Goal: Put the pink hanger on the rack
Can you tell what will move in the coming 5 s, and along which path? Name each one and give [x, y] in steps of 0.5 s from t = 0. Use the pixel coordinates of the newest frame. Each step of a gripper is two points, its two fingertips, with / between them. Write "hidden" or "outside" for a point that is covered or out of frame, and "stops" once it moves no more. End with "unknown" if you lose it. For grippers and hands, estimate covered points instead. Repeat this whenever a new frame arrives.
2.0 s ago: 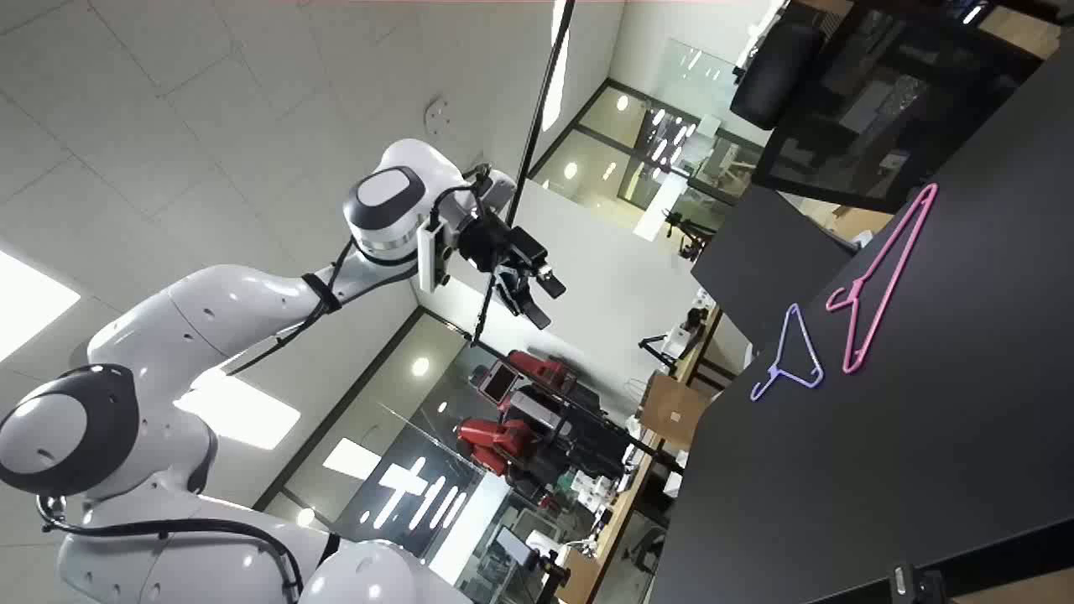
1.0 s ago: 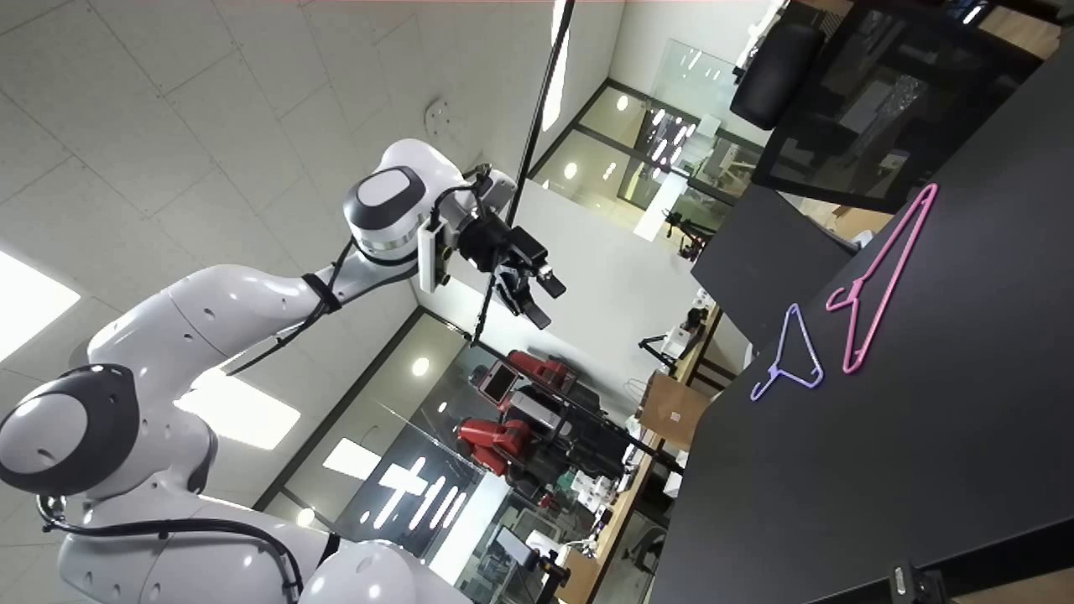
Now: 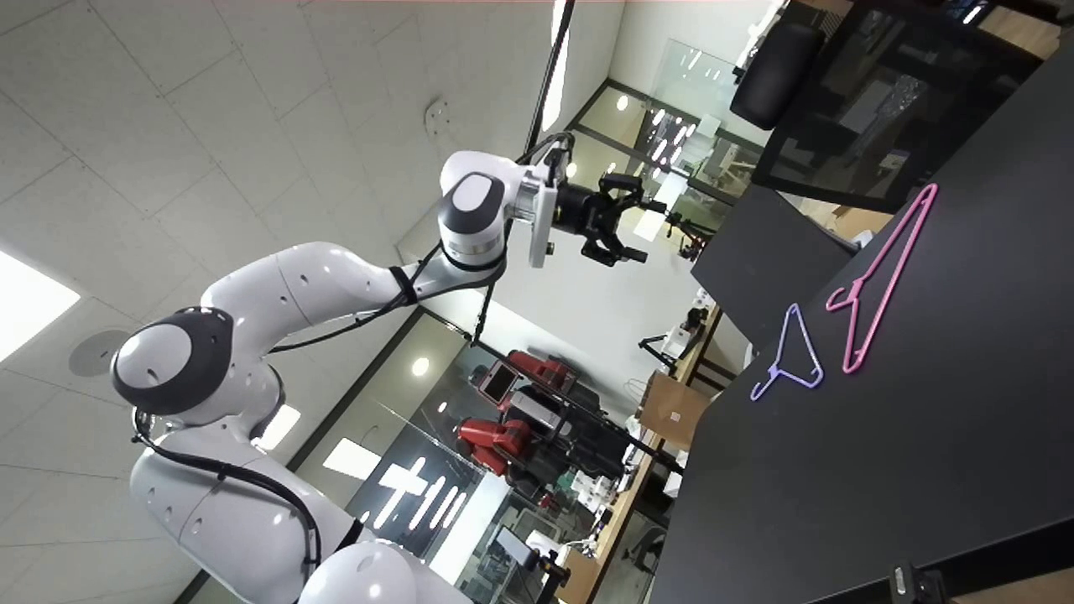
gripper: [665, 209]/[647, 255] [681, 201]/[664, 245] [681, 200]/[663, 244] [681, 200]/[664, 245] [708, 219]/[687, 258] [758, 236]/[734, 272] [797, 271]/[768, 301] [833, 296]/[800, 322] [856, 318]/[822, 341] [860, 331]/[837, 345] [853, 334]/[850, 337]

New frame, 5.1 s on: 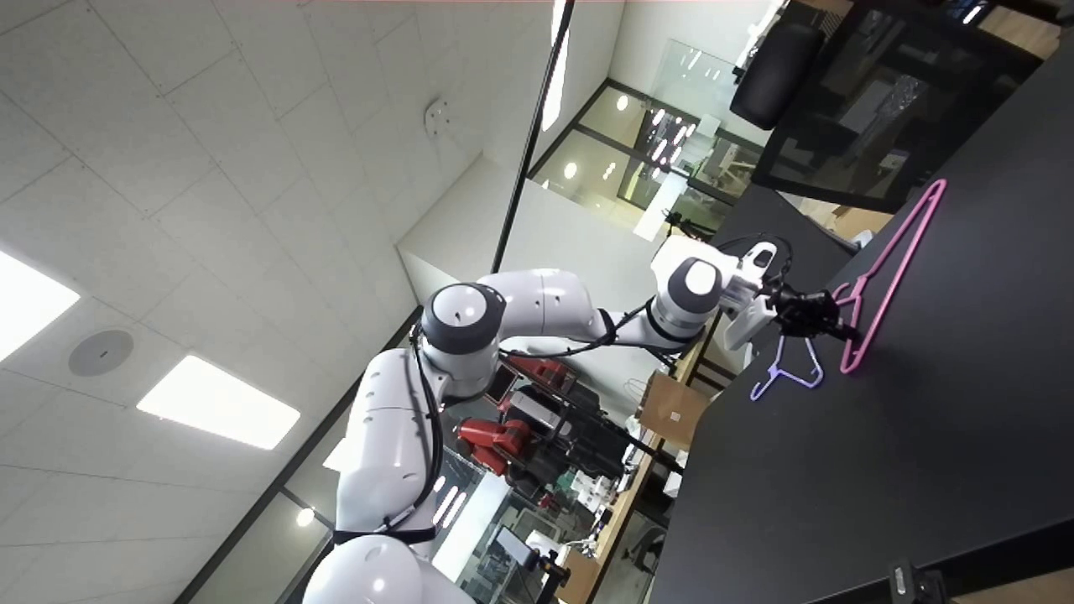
pink hanger: [883, 277] [864, 263] [790, 241] [717, 236] [654, 249] [614, 242] [604, 219] [600, 204] stops
gripper: [853, 334]/[850, 336] [832, 318]/[829, 320] [763, 282]/[760, 285] [694, 268]/[690, 270] [631, 269]/[627, 271] [593, 260]/[588, 260] [580, 238]/[576, 238] [580, 225]/[576, 225] stops

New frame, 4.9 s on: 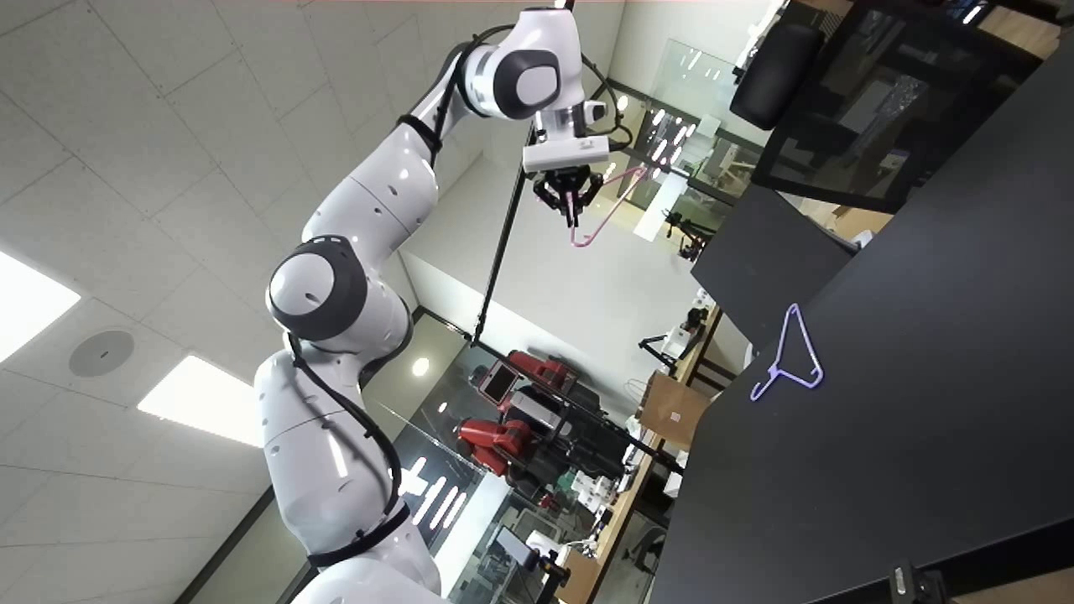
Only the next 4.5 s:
pink hanger: [596, 201] [575, 201] [558, 198] [550, 194] [555, 181] [567, 171] [569, 166] [573, 163] [579, 168] [569, 160]
gripper: [577, 225]/[573, 226] [562, 227]/[558, 228] [546, 222]/[543, 222] [539, 220]/[536, 220] [546, 209]/[542, 209] [559, 196]/[555, 197] [560, 189]/[556, 190] [562, 185]/[559, 186] [570, 181]/[552, 182] [560, 148]/[522, 157]

